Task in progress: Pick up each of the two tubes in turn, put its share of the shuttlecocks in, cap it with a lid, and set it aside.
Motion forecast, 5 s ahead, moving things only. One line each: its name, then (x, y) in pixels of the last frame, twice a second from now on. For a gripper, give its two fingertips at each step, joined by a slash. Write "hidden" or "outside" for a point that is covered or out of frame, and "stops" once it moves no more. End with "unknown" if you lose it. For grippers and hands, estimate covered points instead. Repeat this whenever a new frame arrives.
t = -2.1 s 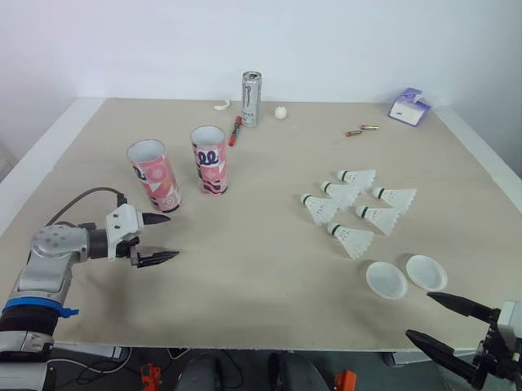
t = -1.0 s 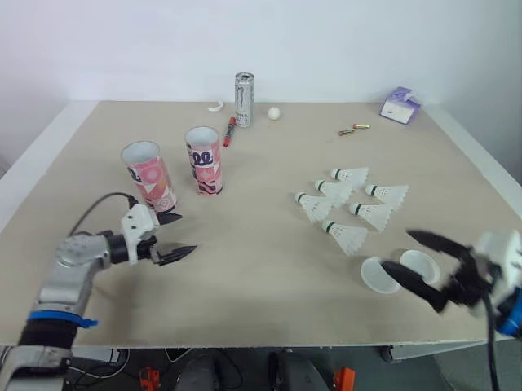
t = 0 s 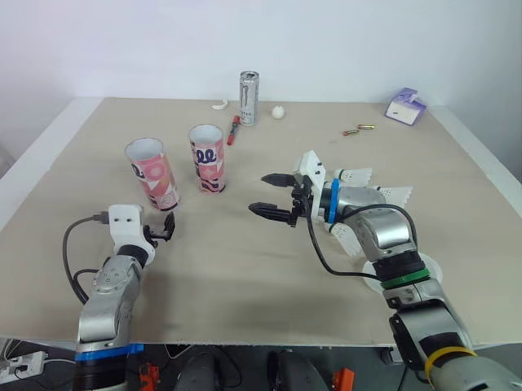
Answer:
pink patterned tube: (153, 175) (153, 173) (154, 172) (153, 171) (163, 182) (229, 221) (255, 233) (264, 230) (266, 228) (268, 229) (271, 222)
white shuttlecock: (349, 239) (348, 238) (347, 238) (347, 238) (348, 239) (352, 240) (346, 236) (349, 238) (349, 238) (351, 238) (347, 197)
left gripper: (134, 214)/(172, 212) (138, 206)/(175, 203) (143, 197)/(178, 195) (147, 190)/(179, 189) (162, 196)/(185, 205) (219, 230)/(228, 254) (239, 239)/(236, 266) (245, 237)/(243, 263) (246, 236)/(245, 262) (248, 238)/(247, 263) (253, 231)/(252, 257)
right gripper: (261, 178)/(248, 207) (262, 177)/(249, 205) (262, 175)/(249, 203) (263, 174)/(250, 202) (269, 179)/(255, 209) (306, 199)/(285, 228) (371, 229)/(336, 236) (362, 235)/(331, 237) (357, 238)/(330, 237) (349, 237)/(337, 237) (342, 207)/(336, 210)

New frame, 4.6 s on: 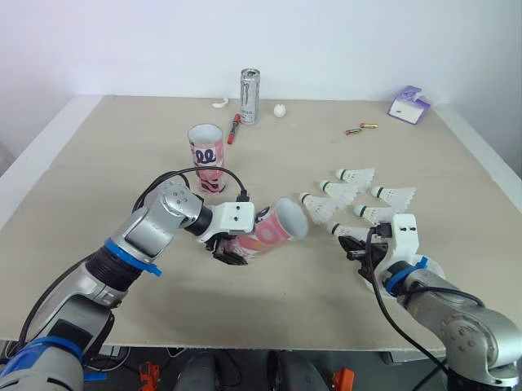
pink patterned tube: (268, 229) (272, 221) (268, 217) (263, 214) (258, 213) (257, 213) (258, 213) (259, 213) stops
white shuttlecock: (352, 238) (346, 187) hidden hidden hidden hidden hidden hidden hidden hidden hidden
white shuttlecock: (318, 207) (321, 208) (319, 207) (315, 206) (312, 205) (311, 203) (313, 196) (321, 179) (334, 174) hidden hidden
left gripper: (249, 238)/(248, 264) (254, 230)/(253, 256) (251, 225)/(250, 251) (247, 222)/(245, 248) (242, 221)/(240, 246) (241, 221)/(239, 246) (242, 221)/(240, 246) (243, 221)/(242, 247) (244, 222)/(243, 248) stops
right gripper: (347, 236)/(338, 237) (341, 200)/(336, 203) (346, 200)/(333, 206) (355, 208)/(330, 218) (333, 207)/(307, 217) (311, 202)/(292, 206) (306, 194)/(295, 196) (309, 180)/(304, 183) (324, 188)/(321, 191) (325, 180)/(318, 206) (327, 172)/(316, 221)

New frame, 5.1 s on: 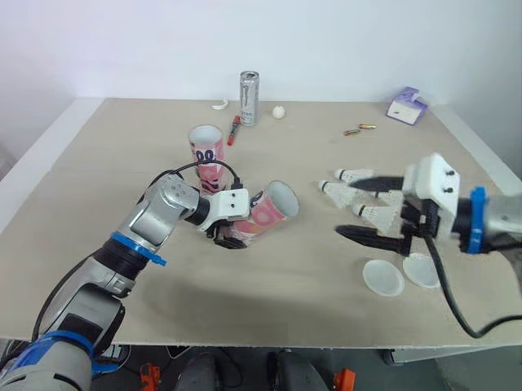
pink patterned tube: (263, 213) (290, 226) (297, 238) (295, 240) (290, 235) (286, 231) (285, 232) (284, 233) (281, 236) stops
white shuttlecock: (375, 216) (377, 216) (379, 217) (376, 216) (376, 216) (376, 216) (373, 215) (371, 214) (368, 213) (368, 212) (374, 202)
left gripper: (248, 221)/(247, 247) (288, 237)/(299, 262) (293, 247)/(303, 273) (291, 250)/(299, 277) (286, 245)/(293, 271) (281, 241)/(287, 267) (276, 242)/(280, 268) (271, 243)/(274, 270) (265, 247)/(266, 274) stops
right gripper: (347, 185)/(334, 229) (387, 235)/(374, 270) (387, 233)/(374, 266) (369, 223)/(358, 258) (364, 216)/(354, 254) (363, 211)/(352, 248) (374, 213)/(356, 238) (385, 216)/(360, 227) (387, 215)/(359, 218) (362, 207)/(355, 209) (365, 202)/(360, 204)

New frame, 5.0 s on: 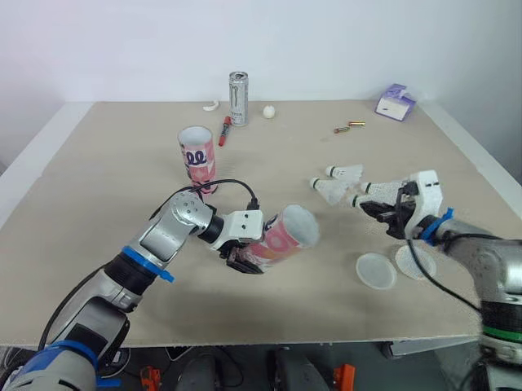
pink patterned tube: (281, 237) (275, 220) (277, 217) (280, 216) (283, 222) (287, 229) (289, 232) (290, 234) (291, 236) stops
white shuttlecock: (374, 202) (335, 179) (308, 198) (294, 207) (292, 212) (291, 217) (291, 220) (293, 221) (294, 223) stops
white plastic lid: (376, 271) (374, 271) (375, 271) (378, 272) (383, 274) (388, 276) (389, 277) (388, 276) (387, 276) (370, 246) (330, 204)
left gripper: (263, 246)/(263, 273) (259, 231)/(259, 257) (262, 227)/(261, 253) (263, 226)/(263, 252) (272, 233)/(275, 259) (281, 239)/(288, 265) (285, 243)/(294, 269) (287, 245)/(295, 271) stops
right gripper: (365, 202)/(360, 204) (332, 196)/(327, 200) (321, 191)/(313, 212) (344, 162)/(335, 214) (360, 192)/(352, 237) (375, 221)/(369, 259) (381, 238)/(376, 267) (381, 245)/(377, 265) (380, 253)/(378, 262) (364, 224)/(363, 230) (321, 178)/(322, 185)

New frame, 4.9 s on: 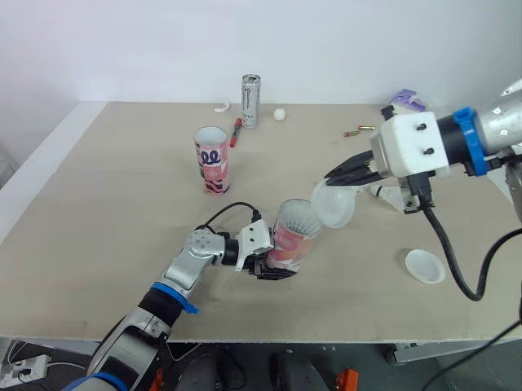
white plastic lid: (333, 203) (321, 207) (309, 212) (305, 216) (302, 217) (302, 217) (302, 217) (303, 217) (304, 218) stops
right gripper: (325, 177)/(325, 183) (308, 185)/(310, 191) (291, 194)/(294, 200) (287, 199)/(290, 205) (284, 202)/(287, 207) (284, 193)/(287, 202) (289, 173)/(293, 191) (294, 153)/(299, 180) (298, 181)/(299, 197) (302, 209)/(300, 214) (299, 210)/(298, 216)

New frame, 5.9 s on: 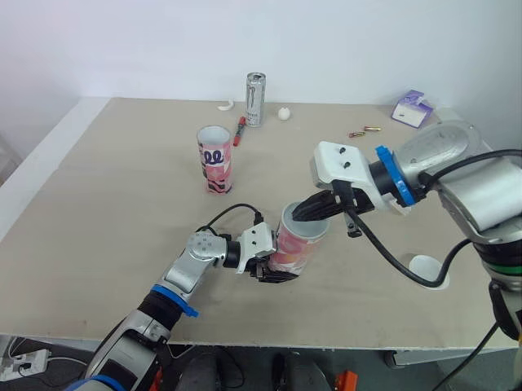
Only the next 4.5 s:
pink patterned tube: (298, 237) (299, 238) (299, 237) (294, 235) (288, 233) (282, 231) (282, 230) (279, 227) (272, 230) (268, 230)
white plastic lid: (306, 220) (309, 221) (308, 220) (301, 217) (294, 214) (286, 210) (286, 209) (284, 207) (274, 209) (270, 209)
left gripper: (291, 250)/(299, 276) (292, 250)/(300, 276) (292, 249)/(300, 276) (283, 245)/(290, 274) (272, 239)/(278, 272) (261, 234)/(266, 270) (254, 236)/(256, 273) (250, 236)/(253, 273) stops
right gripper: (293, 213)/(293, 218) (307, 217)/(308, 222) (304, 201)/(304, 206) (304, 208)/(301, 221) (306, 223)/(299, 246) (308, 238)/(298, 271) (294, 235)/(281, 267) (281, 233)/(265, 263) (268, 232)/(250, 261) (259, 236)/(243, 263)

